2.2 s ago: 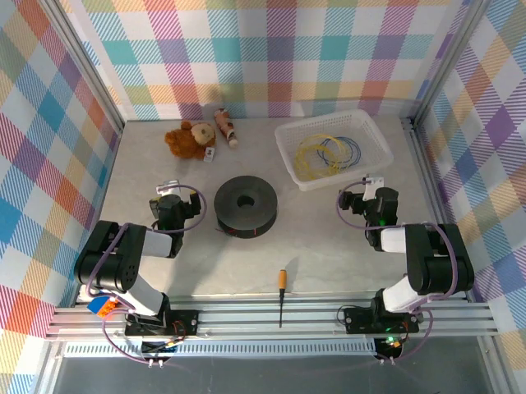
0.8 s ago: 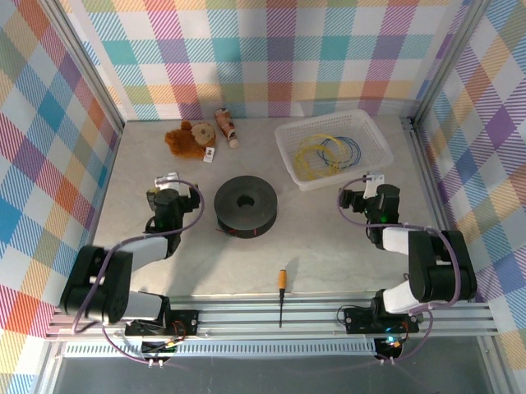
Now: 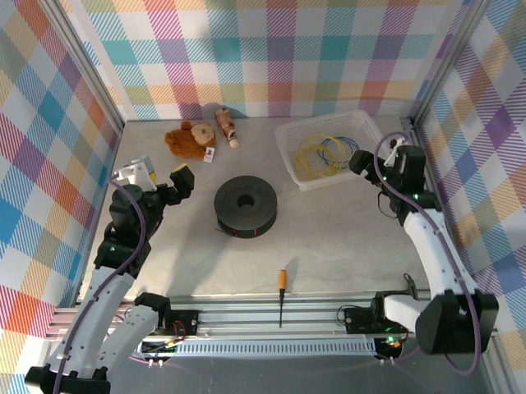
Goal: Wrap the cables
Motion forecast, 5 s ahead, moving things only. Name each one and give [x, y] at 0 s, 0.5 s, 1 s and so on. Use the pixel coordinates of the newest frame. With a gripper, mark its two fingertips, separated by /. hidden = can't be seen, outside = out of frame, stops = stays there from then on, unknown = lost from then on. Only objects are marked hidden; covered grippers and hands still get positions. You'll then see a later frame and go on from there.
white plastic basket: [333, 150] [333, 150] [333, 150] [328, 159] [322, 169] stops
coiled blue cable: [339, 153] [339, 153] [339, 153] [330, 160] [320, 168] stops
yellow cable: [321, 157] [321, 157] [321, 157] [317, 169] [313, 183] stops
yellow cable: [321, 157] [321, 157] [321, 157] [317, 169] [313, 183] stops
yellow cable: [321, 157] [321, 157] [321, 157] [317, 169] [313, 183] stops
robot's left gripper: [155, 170]/[185, 164] [173, 193]/[199, 181] [189, 202]/[213, 190] [191, 202]/[215, 190] [193, 201]/[217, 190] [194, 203]/[217, 191] stops
robot's right gripper: [358, 156]/[384, 168] [344, 165]/[363, 185] [334, 170]/[347, 183] [348, 183]/[349, 183] [346, 181]/[362, 187] [335, 156]/[350, 158] [325, 154]/[333, 154] [321, 165]/[327, 166] [322, 171]/[334, 172] [324, 166]/[335, 167] [324, 172]/[335, 172]

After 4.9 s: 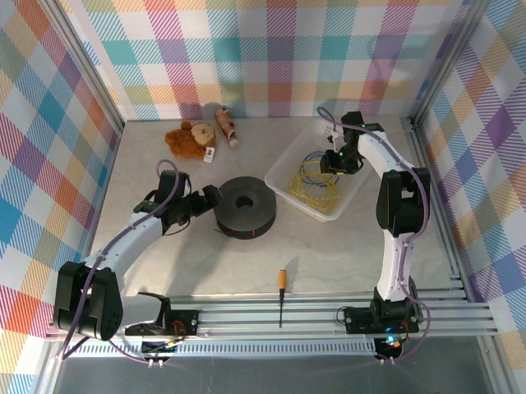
yellow cable: [313, 183] [314, 181] [323, 166] [323, 169] [331, 155] [336, 152] [341, 149] [341, 150] [326, 152] stops
yellow cable: [313, 183] [314, 181] [323, 166] [325, 166] [335, 147] [341, 143] [347, 140] [350, 139] [363, 137] [377, 131] [374, 132]
yellow cable: [313, 183] [314, 181] [323, 166] [323, 169] [331, 155] [336, 152] [341, 149] [341, 150] [330, 152] stops
robot's left gripper: [195, 206]/[219, 195] [197, 206]/[221, 194] [193, 199]/[217, 188] [208, 195]/[227, 188] [258, 149]/[269, 145] [298, 154]/[307, 150] [319, 159]/[325, 154] [329, 157]/[329, 157] [281, 151]/[281, 151] [269, 147]/[269, 147] [261, 142]/[261, 142]
robot's right gripper: [324, 171]/[334, 172] [328, 172]/[328, 172] [344, 135]/[345, 135] [346, 154]/[346, 154] [363, 132]/[363, 132] [370, 120]/[371, 120] [367, 113]/[367, 113] [366, 112]/[366, 112] [406, 122]/[406, 122] [438, 132]/[438, 132] [425, 116]/[425, 117]

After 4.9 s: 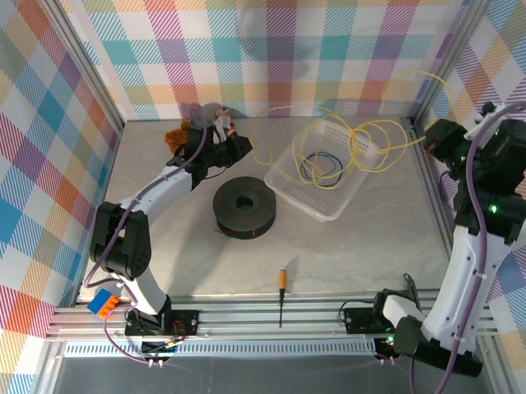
yellow cable: [322, 149] [321, 181] [352, 157] [338, 170] [343, 164] [328, 165] [305, 158] [275, 143] [280, 139] [285, 135] [298, 132]
yellow cable: [378, 129] [350, 150] [362, 131] [357, 137] [357, 137] [355, 141] [351, 145] [345, 148] [333, 151] [321, 154] [314, 154]
yellow cable: [334, 149] [324, 179] [352, 157] [340, 167] [345, 163] [331, 163] [311, 158] [287, 148] [288, 144] [288, 140] [301, 136]
robot's left gripper: [257, 142]/[257, 142] [274, 147]/[287, 144] [260, 134]/[286, 136] [312, 162]/[329, 173] [328, 174]/[338, 180] [321, 177]/[321, 177] [279, 156]/[279, 156] [203, 119]/[203, 119] [179, 95]/[179, 95] [255, 108]/[255, 108] [266, 110]/[266, 110]
robot's right gripper: [436, 122]/[436, 123] [379, 120]/[379, 120] [384, 103]/[384, 103] [381, 104]/[381, 104] [379, 104]/[380, 104] [391, 118]/[391, 118] [415, 137]/[415, 137] [438, 160]/[438, 160] [443, 163]/[443, 163] [408, 136]/[418, 155] [368, 133]/[377, 138]

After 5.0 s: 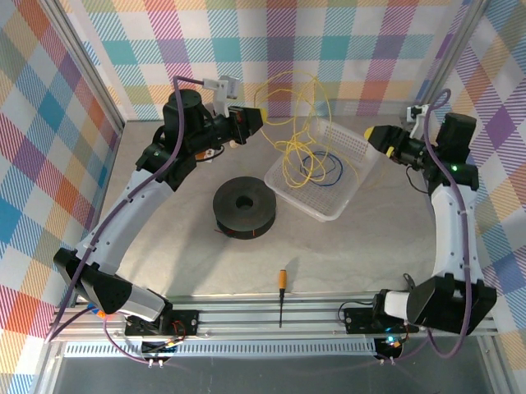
white plastic basket: [322, 169] [322, 169] [322, 169] [322, 169] [322, 169] [322, 169] [322, 169] [322, 169] [322, 169] [325, 167] [351, 151]
coiled blue cable: [321, 168] [321, 168] [321, 168] [321, 168] [321, 168] [321, 168] [321, 168] [321, 168] [321, 168] [322, 168] [344, 153]
yellow cable: [298, 132] [298, 132] [276, 118] [221, 84] [148, 73] [194, 102] [201, 110] [204, 113] [207, 117] [213, 122] [228, 131]
yellow cable: [314, 154] [315, 154] [326, 162] [356, 178] [383, 161] [370, 128] [338, 97] [320, 103] [302, 110] [296, 110] [296, 110]
yellow cable: [301, 136] [302, 137] [280, 123] [226, 88] [152, 76] [199, 106] [204, 112] [208, 115] [211, 119] [217, 123] [233, 131]
robot's left gripper: [266, 110]/[266, 110] [268, 112]/[268, 112] [268, 111]/[268, 112] [193, 90]/[193, 90] [105, 76]/[106, 75] [168, 108]/[168, 108] [168, 114]/[168, 114] [174, 118]/[175, 118] [179, 122]/[180, 122] [186, 125]/[186, 125] [203, 128]/[203, 128]
robot's right gripper: [368, 132]/[378, 138] [339, 147]/[348, 149] [321, 154]/[328, 152] [353, 149]/[354, 149] [388, 137]/[388, 138] [386, 68]/[386, 68] [343, 85]/[343, 85] [329, 131]/[336, 135] [316, 144]/[331, 146] [290, 191]/[304, 187] [326, 174]/[342, 177]

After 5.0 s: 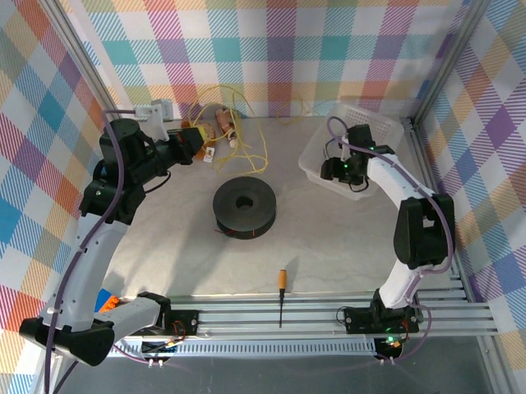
yellow cable: [228, 131] [258, 146] [264, 151] [261, 160] [239, 144] [233, 140] [110, 103] [191, 118] [239, 123] [254, 138] [265, 151]
yellow cable: [233, 131] [263, 146] [270, 150] [300, 152] [337, 141] [352, 142] [402, 168] [382, 158] [355, 149] [352, 154] [344, 159]
robot's left gripper: [202, 128]/[203, 128] [233, 136]/[233, 136] [244, 140]/[244, 140] [232, 143]/[233, 143] [199, 136]/[200, 136] [183, 132]/[183, 132] [62, 84]/[62, 84] [165, 87]/[165, 87] [215, 108]/[215, 108] [230, 120]/[230, 120] [246, 129]/[246, 129]
robot's right gripper: [325, 174]/[342, 177] [314, 150]/[328, 151] [291, 150]/[300, 152] [338, 144]/[338, 145] [395, 144]/[395, 145] [416, 148]/[416, 149] [452, 179]/[452, 179] [426, 157]/[426, 158] [404, 139]/[404, 140] [385, 145]/[406, 159] [353, 142]/[376, 149]

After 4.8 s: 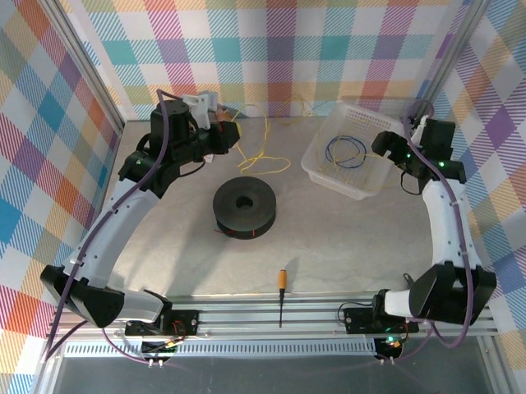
yellow cable: [258, 146] [275, 158] [278, 159] [276, 152] [269, 132] [288, 156] [295, 159] [303, 161] [311, 164] [303, 163] [294, 171]
robot's left gripper: [240, 126]/[240, 126] [253, 132]/[253, 132] [256, 137]/[256, 137] [210, 119]/[210, 119] [172, 113]/[172, 113] [236, 128]/[236, 128] [259, 132]/[259, 132] [265, 142]/[265, 142] [257, 142]/[273, 149] [264, 158]/[286, 162] [294, 154]/[305, 155]
robot's right gripper: [380, 142]/[405, 155] [303, 177]/[320, 168] [293, 176]/[307, 165] [325, 169]/[326, 169] [372, 171]/[373, 171] [336, 178]/[358, 178] [317, 145]/[333, 140] [296, 145]/[311, 132] [299, 126]/[299, 126] [308, 118]/[308, 118] [306, 129]/[307, 129]

